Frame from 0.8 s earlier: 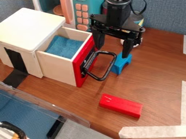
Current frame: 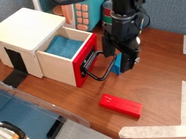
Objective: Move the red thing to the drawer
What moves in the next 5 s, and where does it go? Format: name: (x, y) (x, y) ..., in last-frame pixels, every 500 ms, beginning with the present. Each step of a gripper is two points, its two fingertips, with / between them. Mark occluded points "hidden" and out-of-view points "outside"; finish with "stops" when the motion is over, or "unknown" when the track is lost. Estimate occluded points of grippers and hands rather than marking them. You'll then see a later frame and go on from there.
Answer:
red rectangular block: (121, 106) (121, 106) (121, 106) (121, 106) (121, 106) (121, 106) (121, 105) (126, 93) (112, 74) (94, 57) (75, 39)
black robot gripper: (108, 57)/(124, 72) (118, 66)/(126, 84) (128, 75)/(129, 96) (131, 83)/(131, 105) (130, 87)/(128, 109) (127, 95)/(124, 117) (126, 100)/(125, 115) (131, 90)/(131, 102) (115, 71)/(119, 82) (94, 53)/(101, 63) (73, 35)/(83, 44)

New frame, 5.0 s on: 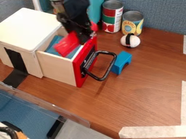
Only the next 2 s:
red rectangular block: (75, 39) (73, 38) (71, 37) (70, 36) (68, 35)
black robot gripper: (73, 35)/(83, 44) (68, 35)/(82, 41) (64, 39)/(81, 38) (63, 38)/(79, 36) (62, 38)/(77, 34)

